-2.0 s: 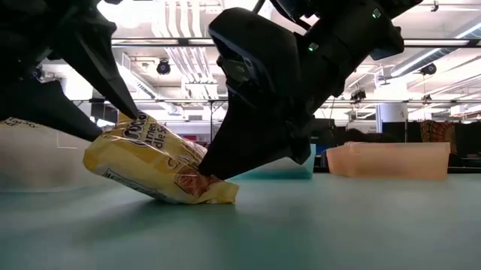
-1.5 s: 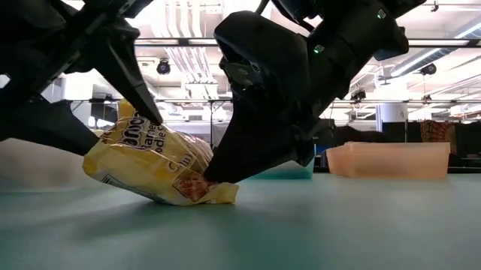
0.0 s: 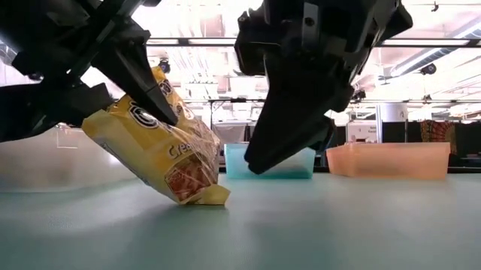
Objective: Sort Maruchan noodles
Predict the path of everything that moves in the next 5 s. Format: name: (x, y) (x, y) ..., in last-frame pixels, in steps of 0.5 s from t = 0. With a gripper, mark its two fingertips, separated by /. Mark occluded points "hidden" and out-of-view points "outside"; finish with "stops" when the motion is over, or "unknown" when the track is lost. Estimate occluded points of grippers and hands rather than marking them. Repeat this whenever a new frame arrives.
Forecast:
yellow Maruchan ramen packet: (159, 143) (131, 76) (74, 56) (35, 70) (21, 86) (23, 107) (28, 125) (39, 136) (51, 135) (54, 137) (54, 137)
left gripper: (175, 123)/(139, 135) (149, 60)/(120, 66) (81, 37)/(63, 38) (37, 38)/(24, 40) (26, 36)/(15, 45) (12, 69)/(6, 74) (3, 93)/(0, 95) (1, 99)/(0, 99) (4, 94)/(0, 94) outside outside
right gripper: (247, 158)/(256, 173) (273, 185)/(280, 192) (287, 196)/(293, 201) (286, 195)/(293, 201) (281, 193)/(288, 199) (275, 190)/(283, 197) (267, 188)/(276, 194) (260, 185)/(269, 192) (264, 187)/(272, 194) (268, 189)/(276, 195) (269, 189)/(277, 195)

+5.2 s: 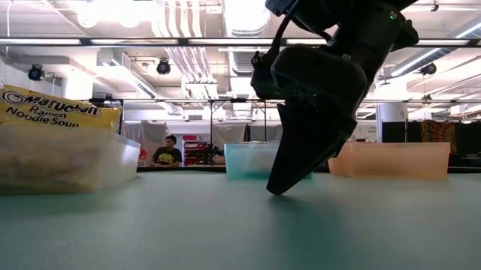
blue Maruchan beef ramen packet: hidden hidden hidden (51, 188) (111, 187) (143, 186) (171, 178) (230, 171) (253, 179) (251, 181) (261, 182)
left gripper: outside outside outside (13, 163)/(18, 162) (54, 114)/(69, 111) (89, 94)/(105, 90) (109, 153)/(121, 147) (142, 174)/(153, 170) (183, 154)/(195, 149) (209, 136)/(228, 126) (207, 170)/(226, 162)
right gripper: (269, 189)/(277, 195) (292, 173)/(302, 178) (280, 106)/(288, 111) (273, 66)/(280, 71) (273, 66)/(280, 71) (273, 67)/(281, 72) (274, 69)/(282, 74) (280, 78)/(287, 83) (301, 105)/(306, 110) (330, 139)/(336, 144) (329, 129)/(334, 135)

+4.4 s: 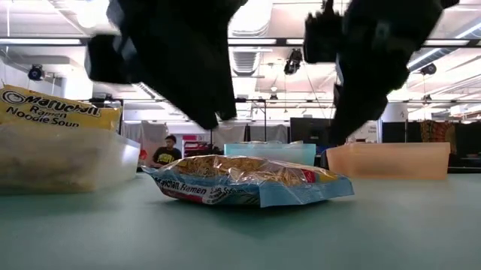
blue Maruchan beef ramen packet: (250, 181) (259, 182) (269, 183) (260, 182) (254, 181) (254, 181) (258, 181) (264, 180) (282, 178) (306, 177) (310, 177)
left gripper: (210, 129)/(228, 119) (207, 163)/(227, 155) (204, 197)/(225, 191) (200, 188)/(213, 183) (209, 169)/(219, 164) (221, 158)/(237, 154) (214, 168)/(228, 164) (209, 175)/(218, 171) (218, 181)/(225, 176) (243, 174)/(251, 169) (260, 163)/(267, 159)
right gripper: (330, 141)/(336, 146) (329, 131)/(334, 136) (328, 121)/(333, 127) (305, 115)/(313, 121) (293, 116)/(302, 122) (297, 122)/(304, 129) (298, 120)/(307, 131) (300, 117)/(309, 134) (302, 117)/(312, 136) (315, 127)/(324, 143) (333, 139)/(340, 153)

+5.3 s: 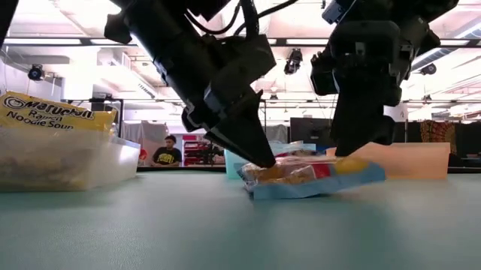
blue Maruchan beef ramen packet: (310, 176) (313, 173) (313, 173) (313, 173) (311, 169) (312, 166) (313, 164) (309, 162) (288, 154) (271, 131) (269, 103)
left gripper: (267, 168)/(273, 164) (268, 192)/(273, 187) (268, 192)/(273, 187) (268, 192)/(274, 187) (268, 192)/(274, 187) (270, 192)/(275, 187) (272, 191)/(277, 186) (250, 176)/(255, 172) (217, 165)/(223, 161) (200, 162)/(206, 159) (191, 155)/(196, 151)
right gripper: (332, 138)/(340, 156) (322, 137)/(333, 149) (328, 121)/(335, 139) (333, 133)/(344, 151) (313, 141)/(331, 157) (300, 147)/(322, 161) (298, 147)/(319, 160) (297, 145)/(315, 156) (284, 135)/(299, 145) (269, 113)/(284, 123) (267, 88)/(280, 96)

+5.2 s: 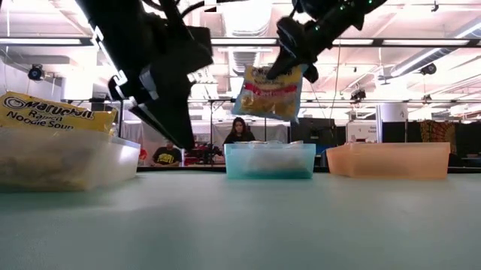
blue Maruchan beef ramen packet: (270, 93) (279, 136) (276, 142) (271, 149) stops
red-orange Saucy Noods packet: hidden hidden hidden hidden hidden hidden hidden hidden hidden (392, 173) (305, 172)
left gripper: (188, 150)/(193, 146) (198, 153)/(203, 149) (201, 156)/(206, 153) (202, 157)/(207, 152) (208, 153)/(214, 147) (207, 152)/(213, 146) (208, 147)/(215, 142) (211, 145)/(217, 139) (212, 144)/(219, 138) (217, 140)/(227, 134) (227, 141)/(240, 135)
right gripper: (268, 78)/(280, 85) (275, 123)/(286, 127) (274, 121)/(288, 127) (300, 96)/(306, 105) (358, 83)/(362, 86) outside outside outside outside (382, 152)/(395, 158) (301, 146)/(312, 150)

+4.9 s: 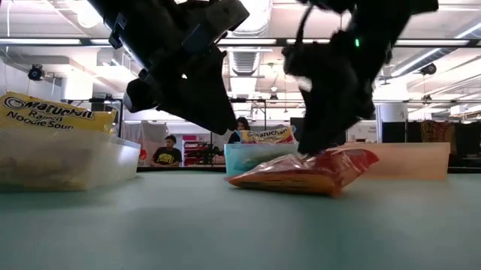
red-orange Saucy Noods packet: (304, 173) (307, 172) (310, 171) (310, 171) (301, 173) (301, 172) (300, 172) (299, 171) (297, 171) stops
left gripper: (222, 134)/(236, 128) (248, 166)/(258, 160) (272, 191)/(279, 185) (272, 191)/(279, 185) (277, 163)/(285, 159) (273, 169)/(281, 164) (269, 175)/(278, 170) (267, 178)/(276, 173) stops
right gripper: (300, 152)/(310, 156) (307, 121)/(317, 127) (313, 96)/(322, 105) (340, 112)/(348, 116) (337, 117)/(346, 120) (327, 116)/(336, 125) (316, 116)/(327, 130) (313, 121)/(322, 144) (300, 134)/(317, 153) (288, 147)/(312, 162) (287, 152)/(309, 163)

